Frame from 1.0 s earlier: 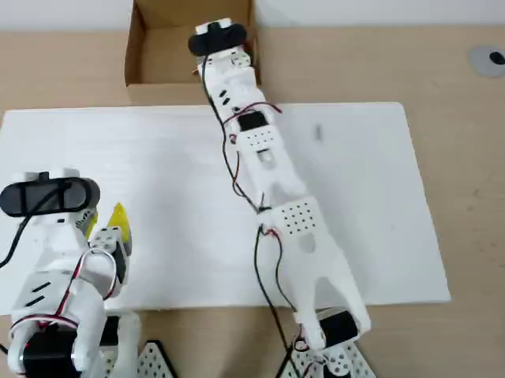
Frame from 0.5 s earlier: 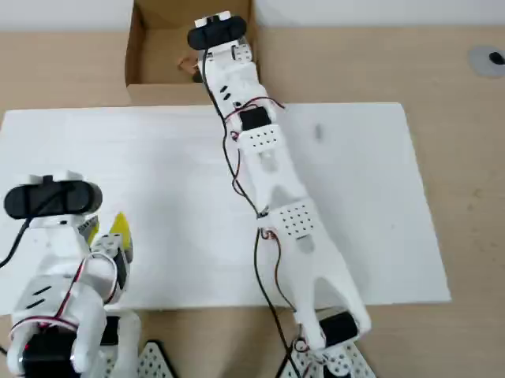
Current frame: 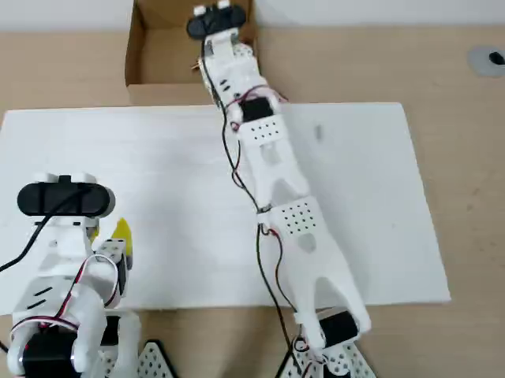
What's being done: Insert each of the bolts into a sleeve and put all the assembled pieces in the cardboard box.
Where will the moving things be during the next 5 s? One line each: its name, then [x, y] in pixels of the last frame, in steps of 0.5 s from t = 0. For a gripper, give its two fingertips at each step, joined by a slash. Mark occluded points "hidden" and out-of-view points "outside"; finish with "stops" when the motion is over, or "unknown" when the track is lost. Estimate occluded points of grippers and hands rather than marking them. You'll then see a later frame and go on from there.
left gripper: [98, 224]/[122, 217] [103, 219]/[126, 213] [107, 213]/[130, 209] [111, 225]/[134, 223] [113, 238]/[136, 232] [108, 247]/[130, 240] stops
right gripper: [208, 49]/[236, 43] [234, 51]/[267, 44] [266, 51]/[310, 46] [295, 115]/[347, 115] [327, 187]/[361, 193] [315, 213]/[342, 213] [312, 221]/[336, 219] [311, 225]/[333, 222] [310, 228]/[330, 225] stops

